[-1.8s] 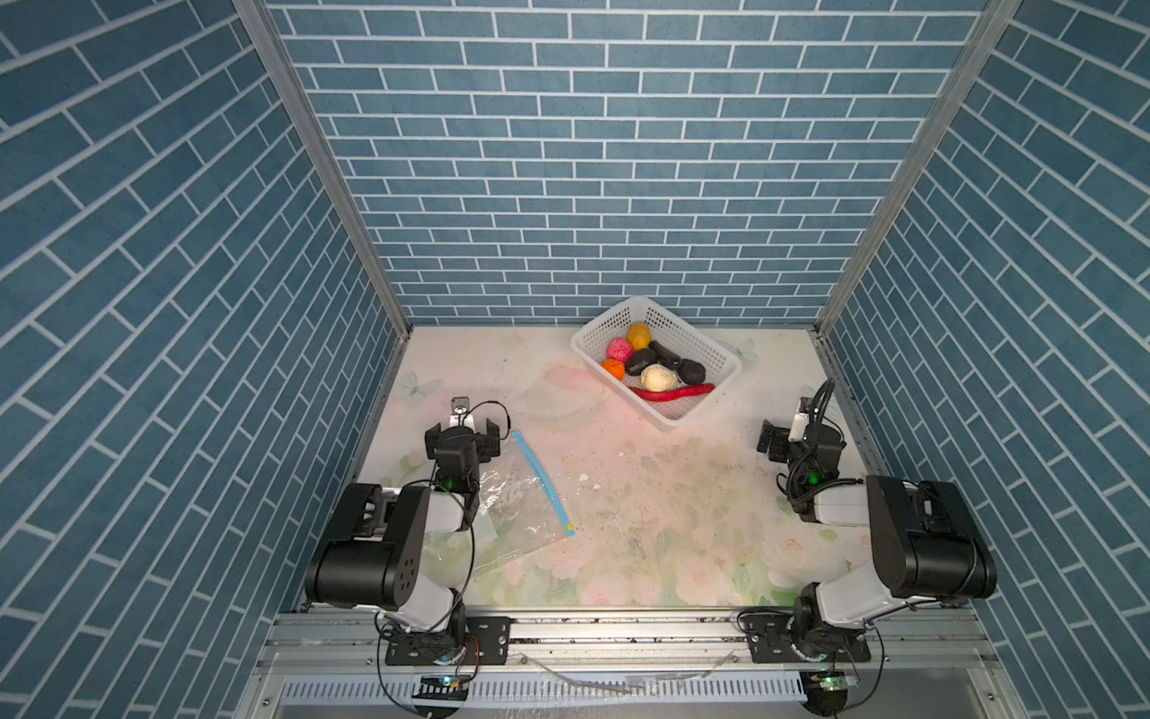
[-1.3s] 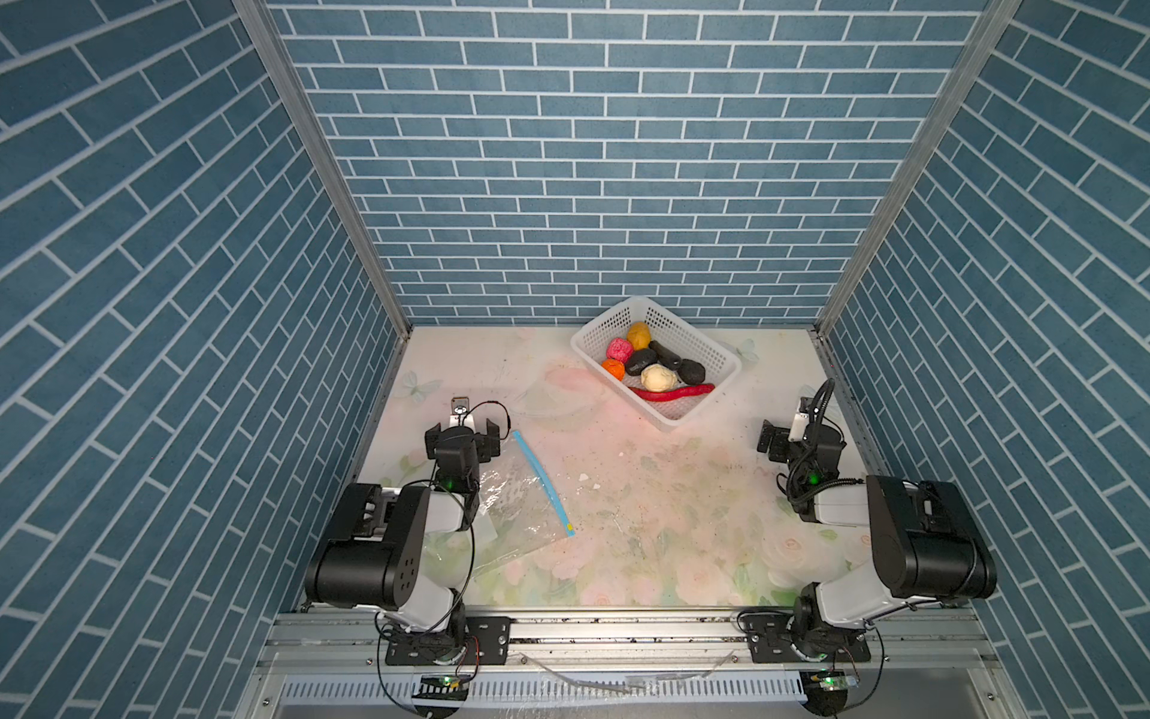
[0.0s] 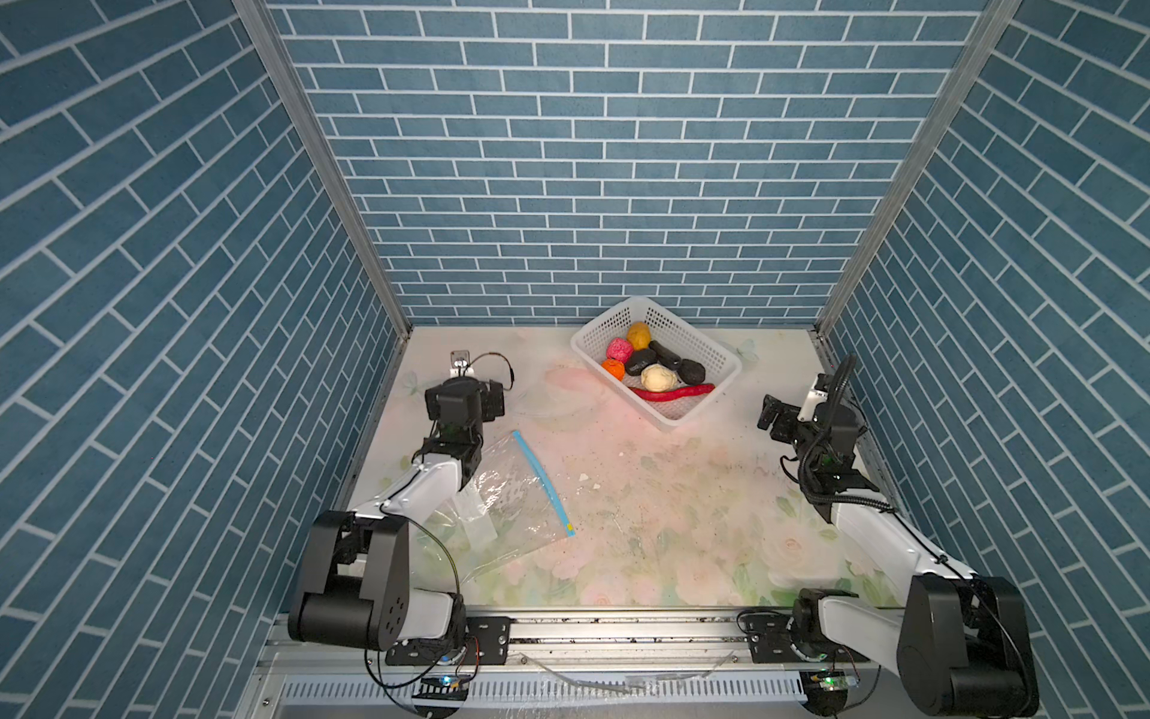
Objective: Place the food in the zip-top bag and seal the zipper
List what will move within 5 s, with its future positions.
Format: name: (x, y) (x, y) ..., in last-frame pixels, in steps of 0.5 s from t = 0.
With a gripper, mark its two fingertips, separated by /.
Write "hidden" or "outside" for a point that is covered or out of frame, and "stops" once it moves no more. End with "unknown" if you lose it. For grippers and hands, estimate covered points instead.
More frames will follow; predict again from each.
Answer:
yellow oval fruit: (638, 336) (638, 336) (638, 336) (638, 336) (639, 337) (640, 337) (640, 333) (635, 335) (618, 346) stops
robot's left gripper: (444, 386)/(489, 382) (520, 373)/(559, 368) (554, 347)/(589, 342) (572, 336)/(603, 331) (585, 349)/(611, 345) (587, 355)/(613, 351) (594, 371)/(620, 370) (573, 326)/(599, 322) (579, 343)/(604, 338) (579, 363)/(602, 357) (593, 369)/(616, 364)
robot's right gripper: (768, 397)/(811, 410) (737, 400)/(766, 428) (712, 391)/(736, 420) (698, 388)/(722, 415) (693, 369)/(718, 396) (696, 362)/(725, 387) (699, 362)/(731, 382) (711, 383)/(727, 392) (717, 385)/(722, 388) (716, 378)/(722, 381) (722, 370)/(732, 373)

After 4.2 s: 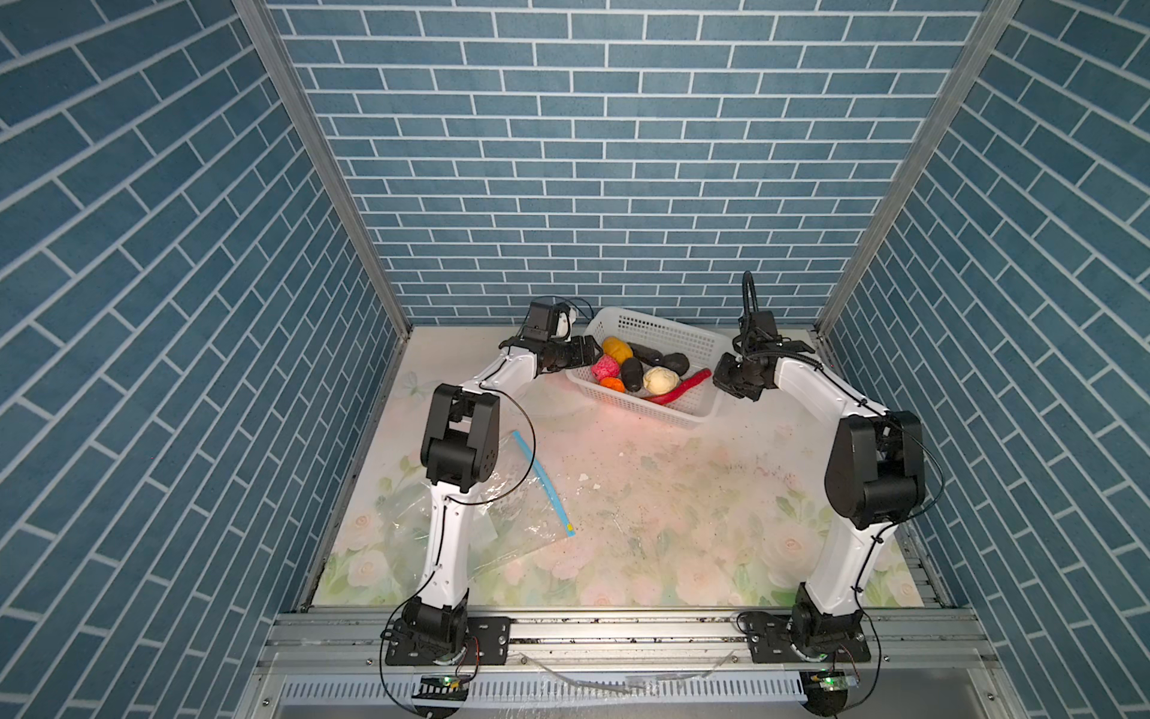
long red chili pepper: (681, 388) (684, 384) (689, 376) stops
robot's left gripper: (577, 357)/(602, 352) (585, 364)/(608, 358) (597, 370)/(619, 365) (600, 372)/(623, 367) (599, 378)/(623, 372) (570, 361)/(599, 356) (541, 399)/(574, 392) (529, 459)/(564, 447) (505, 487)/(537, 464) stops
robot's right gripper: (717, 384)/(722, 387) (717, 379)/(725, 382) (722, 363)/(734, 366) (723, 354)/(735, 357) (722, 352)/(735, 354) (718, 349)/(741, 354) (700, 366)/(722, 371) (612, 442)/(632, 435) (568, 477)/(580, 468) (554, 495)/(564, 487) (549, 502)/(556, 497)

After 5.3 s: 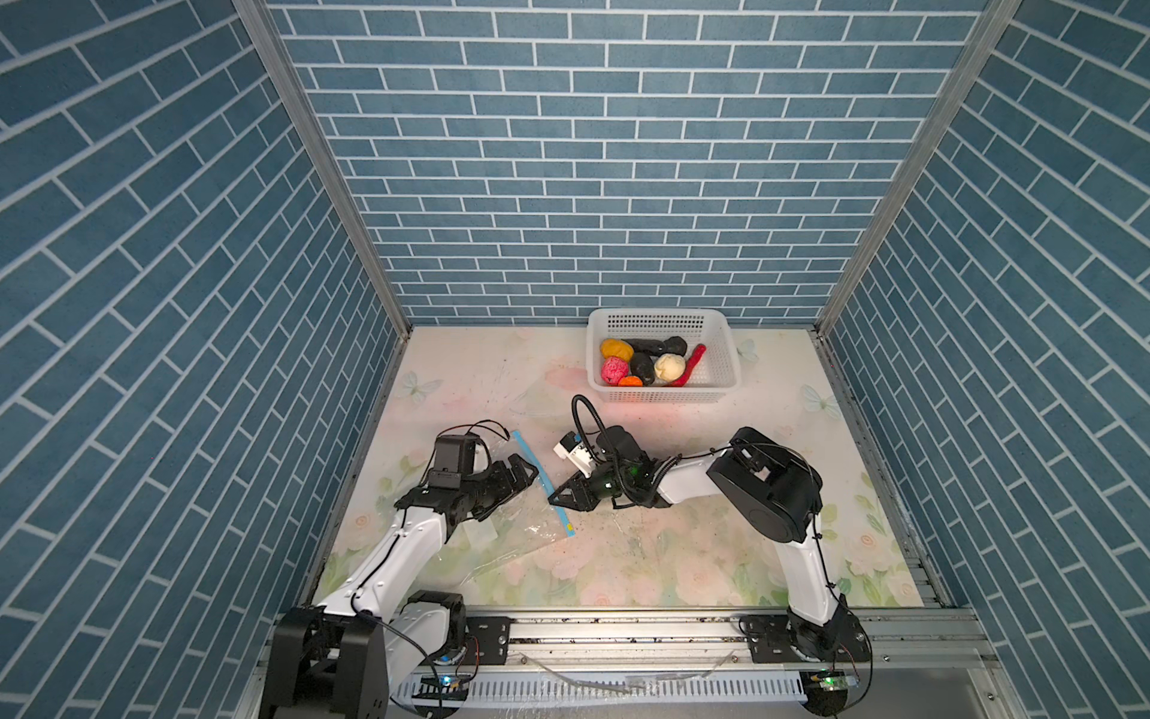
clear zip-top bag with blue zipper: (476, 510) (474, 509) (477, 510) (481, 509) (486, 511) (491, 514) (492, 514) (489, 499) (487, 488) stops
robot's left gripper: (506, 495)/(537, 472) (506, 495)/(537, 472) (506, 483)/(535, 463) (514, 468)/(543, 455) (516, 467)/(547, 462) (525, 472)/(550, 470) (533, 470)/(557, 466) (539, 473)/(551, 471) (546, 466)/(549, 466) stops
robot's right gripper: (548, 501)/(553, 497) (541, 490)/(543, 488) (547, 495)/(547, 495) (549, 491)/(549, 491) (553, 492)/(553, 492) (559, 497)/(559, 496) (559, 490)/(559, 490) (555, 485)/(555, 484) (554, 484)/(554, 484) (555, 490)/(560, 476) (566, 468)/(572, 458)

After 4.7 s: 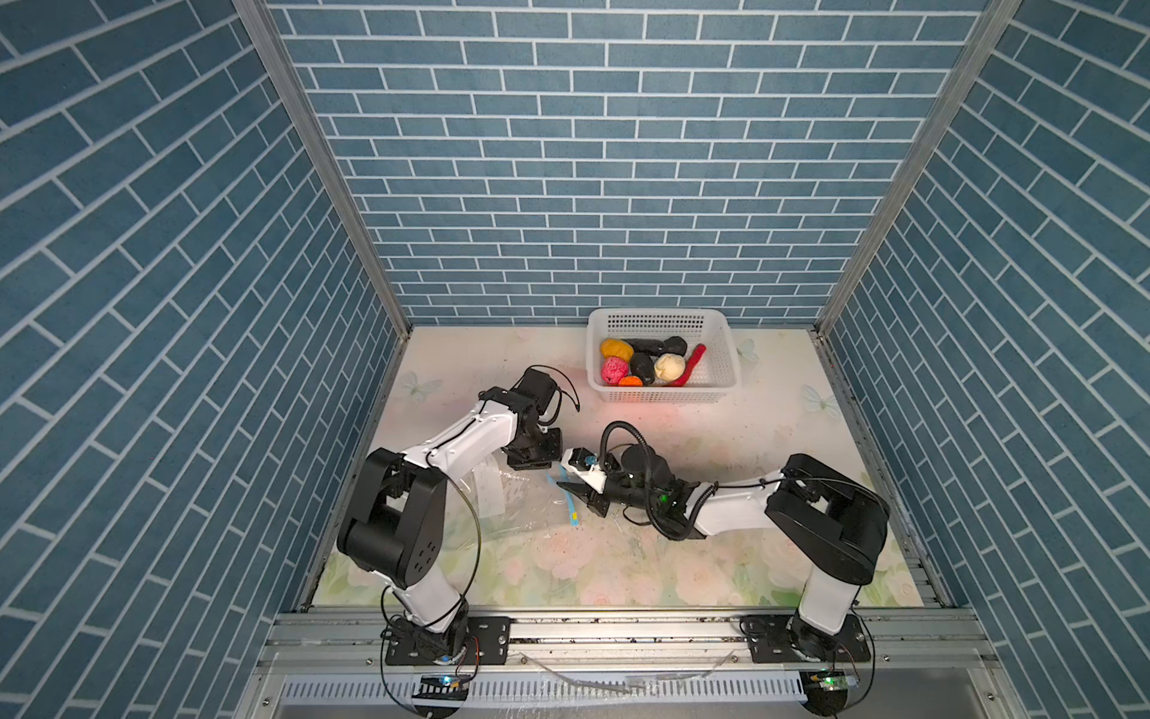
clear zip-top bag with blue zipper: (489, 485) (492, 483) (495, 481) (498, 481) (500, 480) (500, 482) (500, 484) (502, 485) (508, 484) stops
robot's left gripper: (550, 466)/(550, 466) (552, 461)/(552, 461) (554, 457)/(554, 457) (556, 455)/(556, 455) (559, 454)/(559, 454) (557, 455)/(557, 455) (558, 454)/(558, 454) (561, 453)/(561, 453) (567, 452)/(567, 452) stops
robot's right gripper: (558, 484)/(564, 469) (577, 456)/(579, 452) (571, 449)/(571, 449) (568, 448)/(569, 448) (561, 448)/(562, 448) (565, 442)/(565, 441) (571, 441)/(571, 441) (581, 435)/(588, 429) (629, 376)/(646, 368) (651, 365)/(668, 361) (658, 385)/(673, 383)

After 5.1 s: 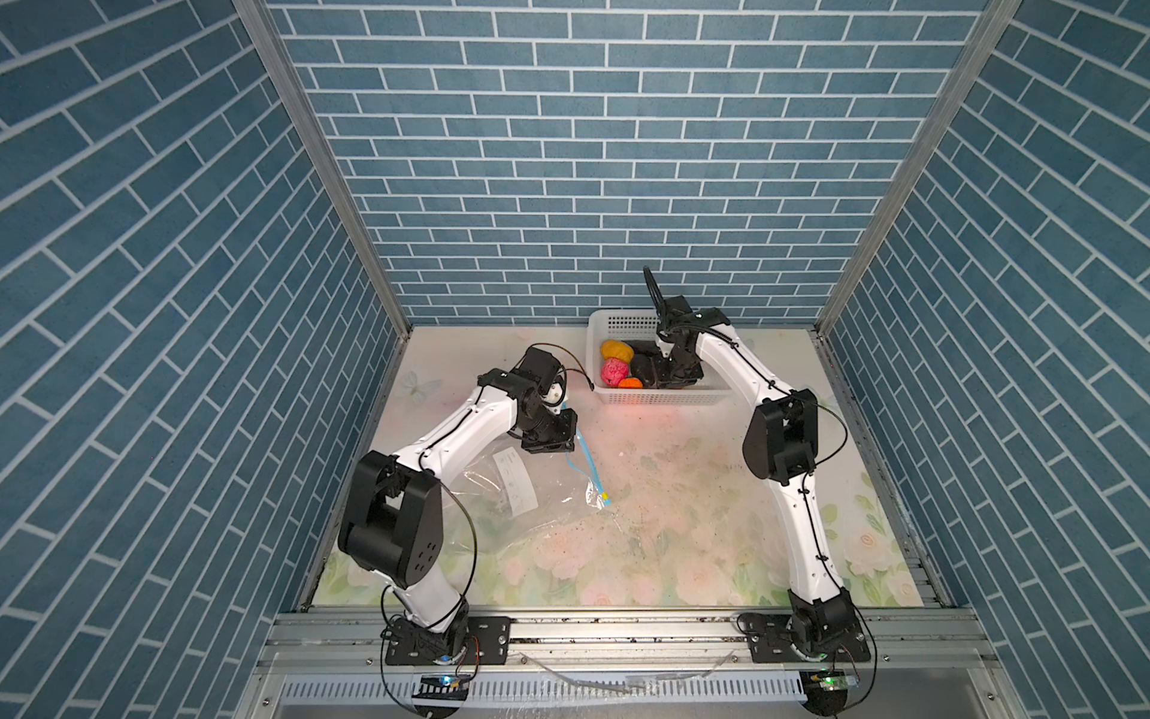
white plastic basket: (663, 358) (661, 364) (661, 372) (658, 376) (659, 386) stops
long red chili pepper: hidden hidden (688, 390) (686, 397) (685, 409) stops
pink round fruit: (615, 372) (615, 379) (613, 385) (611, 390) (610, 404) stops
small orange fruit: (629, 385) (629, 393) (627, 401) (625, 404) (625, 420) stops
yellow oval fruit: (616, 352) (618, 359) (618, 365) (616, 368) (614, 381) stops
dark oval avocado: (643, 370) (643, 377) (641, 383) (640, 390) (640, 403) stops
long dark eggplant: (647, 349) (647, 355) (647, 361) hidden hidden hidden (645, 383) (645, 380) stops
robot's right gripper: (658, 388)/(673, 386) (659, 396)/(675, 394) (650, 402)/(665, 396) (635, 408)/(650, 400) (637, 425)/(650, 417) (642, 419)/(662, 407) (660, 403)/(697, 392) (652, 409)/(686, 400) (649, 412)/(678, 406) stops

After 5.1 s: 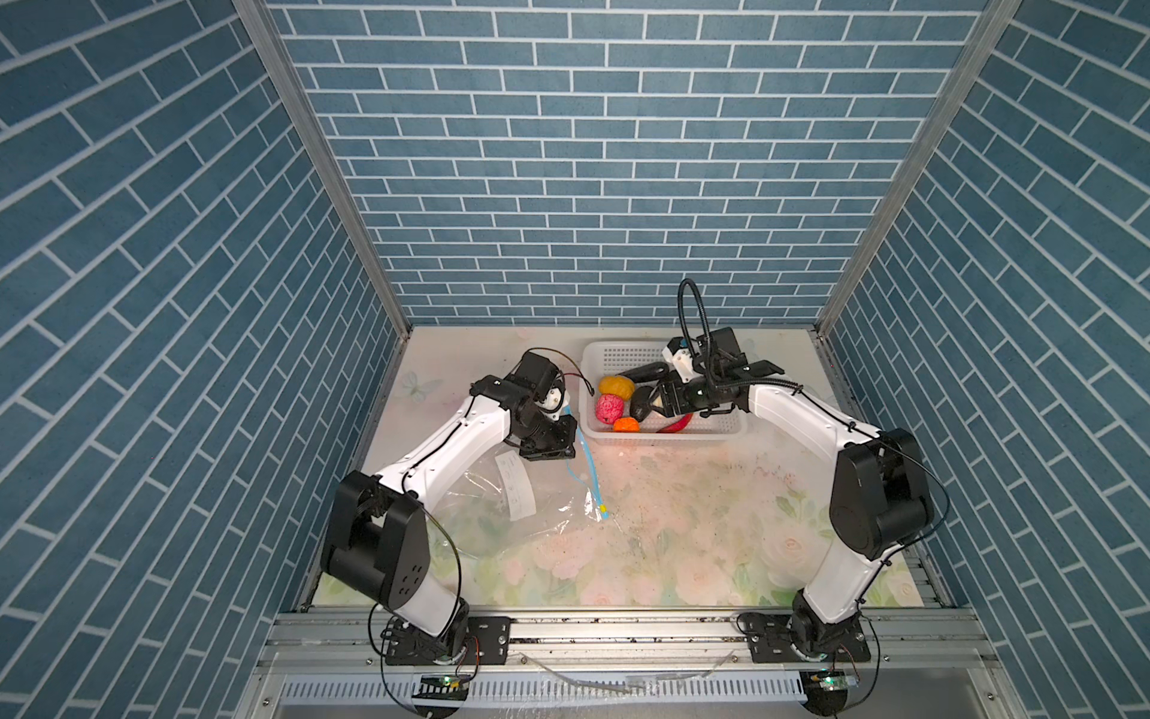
cream round potato: (665, 401) (638, 401) (604, 419) (590, 431) (588, 436) (588, 442) (589, 449) (523, 488) (472, 509) stops
robot's right gripper: (650, 404)/(674, 399) (623, 413)/(640, 402) (591, 435)/(601, 418) (580, 449)/(587, 429) (578, 454)/(584, 434) (579, 462)/(584, 441) (579, 468)/(586, 445) (578, 470)/(587, 443) (598, 458)/(609, 430) (640, 397)/(668, 392) (695, 385)/(722, 391)

